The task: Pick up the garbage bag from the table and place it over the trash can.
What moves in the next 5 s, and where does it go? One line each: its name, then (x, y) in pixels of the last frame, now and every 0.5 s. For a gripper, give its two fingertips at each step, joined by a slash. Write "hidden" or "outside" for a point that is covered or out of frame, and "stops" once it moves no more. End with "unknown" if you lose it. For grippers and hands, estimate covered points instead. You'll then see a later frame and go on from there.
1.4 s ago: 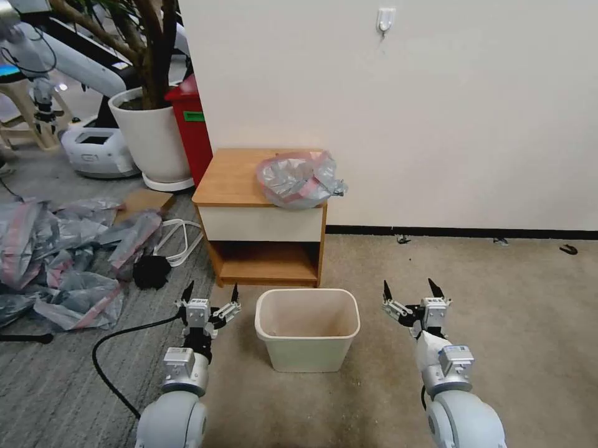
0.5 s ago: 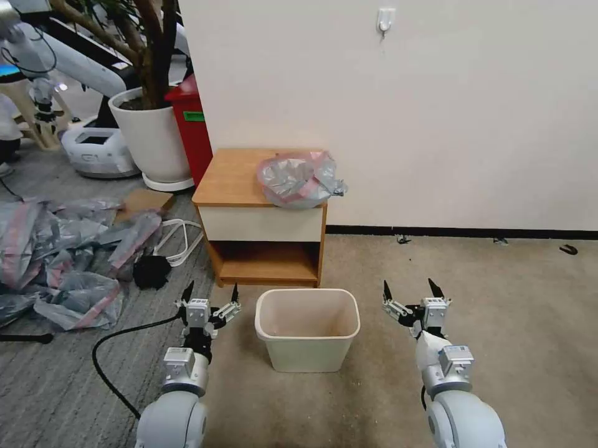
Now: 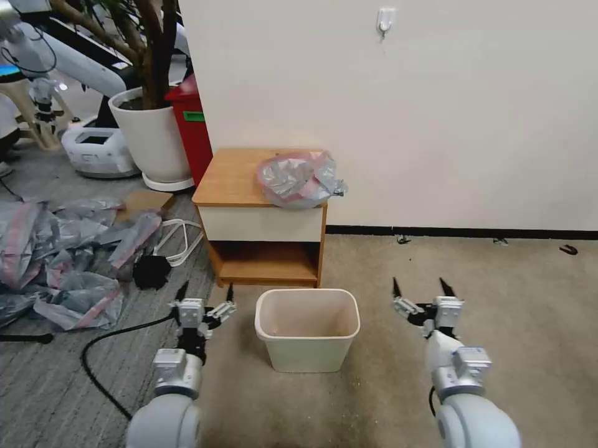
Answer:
robot's left gripper: (188, 283)/(232, 284) (154, 281)/(204, 279) (154, 284)/(203, 282) (146, 295)/(195, 292) (142, 295)/(191, 293) (136, 298)/(186, 296) (132, 301)/(182, 298) (128, 303)/(179, 299) stops
robot's right gripper: (440, 280)/(395, 279) (487, 274)/(436, 263) (445, 272)/(407, 257) (376, 258)/(363, 231) (357, 226)/(351, 195) (347, 203)/(344, 172) (342, 203)/(338, 176) (340, 198)/(337, 179) stops

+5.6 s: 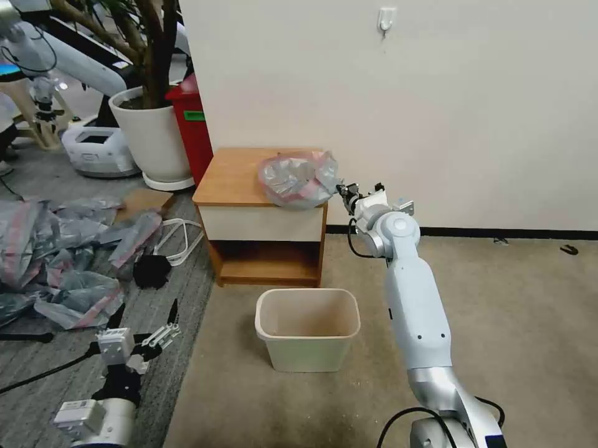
gray garbage bag with pink drawstring: (300, 179) (295, 200) (291, 220) (251, 315) (253, 313) (260, 312) (262, 312) (271, 311) stops
robot's left gripper: (125, 307)/(176, 302) (126, 306)/(177, 301) (130, 301)/(180, 295) (133, 297)/(183, 292) (131, 295)/(181, 291) (134, 295)/(184, 291) (137, 296)/(187, 292) (143, 293)/(193, 291) (193, 279)/(235, 279) (235, 297)/(261, 294) (228, 305)/(255, 303)
robot's right gripper: (338, 187)/(338, 187) (334, 190)/(334, 190) (336, 225)/(336, 225) (299, 298)/(299, 298) (300, 304)/(300, 304) (307, 306)/(307, 306) (324, 306)/(307, 300) (352, 291)/(321, 281) (364, 278)/(333, 266) (368, 281)/(338, 269) (370, 287)/(340, 275)

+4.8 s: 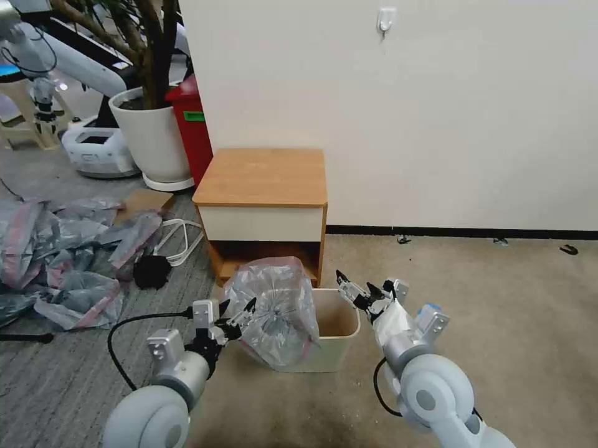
gray garbage bag with pink drawstring: (271, 311) (271, 309) (271, 309) (272, 310) (273, 311) (278, 312) (280, 314) (283, 316) (284, 317) (281, 315) (279, 315)
robot's left gripper: (230, 303)/(255, 300) (231, 308)/(258, 307) (233, 309)/(259, 307) (237, 315)/(260, 313) (242, 316)/(264, 314) (246, 313)/(267, 311) (251, 315)/(269, 313) (257, 318)/(274, 316) (263, 319)/(268, 319) (259, 321)/(263, 321) (261, 321)/(263, 321)
robot's right gripper: (368, 284)/(338, 272) (373, 290)/(344, 278) (374, 292)/(347, 280) (376, 294)/(351, 282) (377, 294)/(353, 283) (379, 294)/(357, 283) (379, 293)/(359, 283) (380, 293)/(363, 285) (380, 292)/(364, 284) stops

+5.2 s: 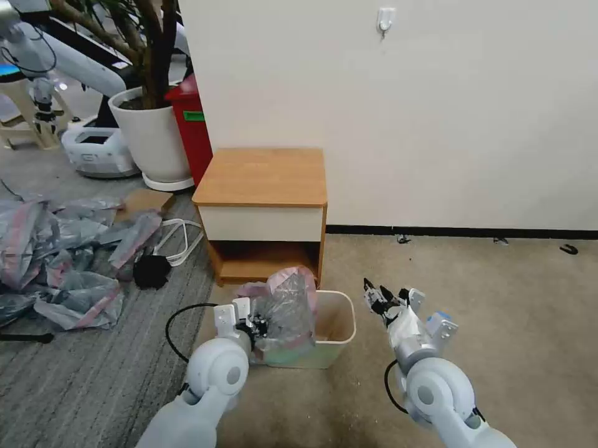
gray garbage bag with pink drawstring: (278, 315) (272, 315) (267, 315) (263, 318) (266, 318) (270, 316) (275, 315) (282, 312) (287, 306) (289, 303) (291, 300)
cream plastic trash can: (303, 327) (298, 326) (293, 326) (290, 327) (292, 326) (295, 326) (298, 328) (301, 330) (303, 326) (304, 322) (304, 319)
robot's left gripper: (256, 318)/(259, 317) (246, 310)/(248, 309) (243, 307)/(245, 307) (240, 311)/(243, 311) (243, 310)/(245, 310) (247, 309)/(249, 309) (249, 311)/(251, 312) (255, 313)/(257, 313) (254, 305)/(257, 305) (256, 302)/(258, 302) (257, 298)/(259, 298)
robot's right gripper: (382, 288)/(366, 280) (370, 273)/(348, 266) (336, 298)/(306, 295) (318, 302)/(287, 300) (308, 302)/(285, 300) (301, 299)/(295, 299) (304, 294)/(303, 294) (321, 279)/(321, 279) (338, 283)/(334, 282) (340, 286)/(334, 285) (341, 283)/(341, 283)

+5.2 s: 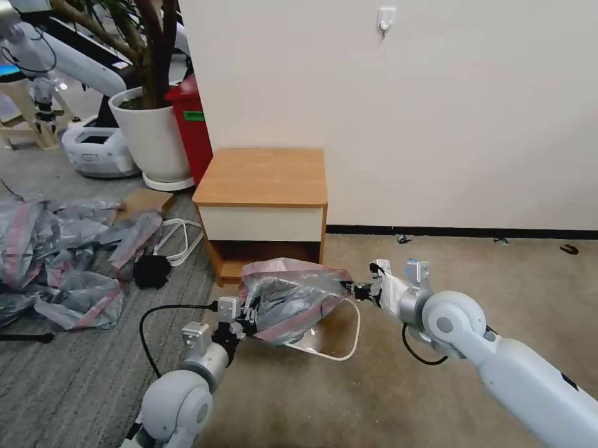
gray garbage bag with pink drawstring: (292, 299) (297, 294) (298, 291) (297, 289) (295, 288) (295, 289) (296, 287) (298, 286) (301, 284) (304, 283) (307, 283)
cream plastic trash can: (305, 317) (302, 310) (297, 299) (295, 291) (292, 288) (292, 287) (294, 286) (296, 286) (300, 286) (303, 286) (306, 289)
robot's left gripper: (257, 297)/(259, 297) (255, 292)/(257, 292) (250, 283)/(253, 283) (246, 277)/(248, 276) (243, 273)/(245, 273) (243, 274)/(245, 274) (247, 274)/(248, 273) (248, 274)/(250, 273) (252, 276)/(253, 274) (257, 277)/(258, 276) (260, 280)/(261, 278)
robot's right gripper: (342, 282)/(342, 282) (358, 285)/(358, 285) (361, 296)/(361, 296) (357, 302)/(357, 302) (353, 309)/(353, 309) (357, 309)/(356, 309) (356, 305)/(356, 305) (353, 300)/(353, 300) (361, 291)/(361, 291) (361, 297)/(361, 297) (366, 300)/(366, 300)

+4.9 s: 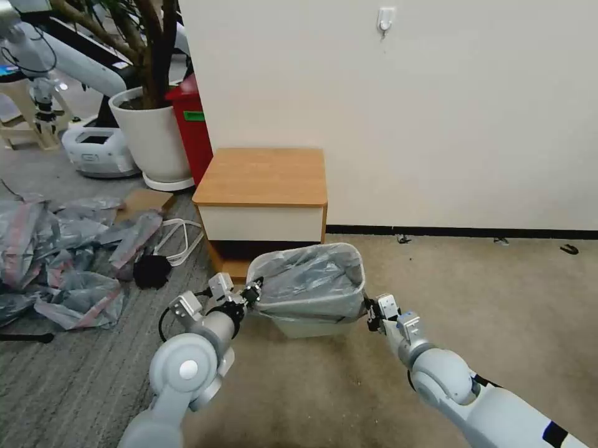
gray garbage bag with pink drawstring: (307, 284) (307, 282) (302, 280) (294, 281) (285, 278) (279, 282) (276, 285) (273, 288) (274, 292) (273, 295) (272, 297)
cream plastic trash can: (306, 289) (305, 288) (299, 287) (292, 287) (283, 286) (276, 289) (272, 292) (270, 294) (271, 296) stops
robot's left gripper: (260, 280)/(261, 278) (259, 280)/(261, 279) (250, 281)/(251, 280) (244, 281)/(246, 280) (235, 282)/(237, 281) (229, 288)/(230, 287) (224, 289)/(225, 288) stops
robot's right gripper: (365, 299)/(365, 299) (367, 299)/(367, 299) (370, 290)/(361, 294) (384, 286)/(357, 298) (389, 281)/(355, 296) (366, 290)/(335, 307) (369, 289)/(338, 305) (367, 290)/(342, 298) (358, 301)/(341, 314) (354, 308)/(341, 319) (347, 315)/(339, 322)

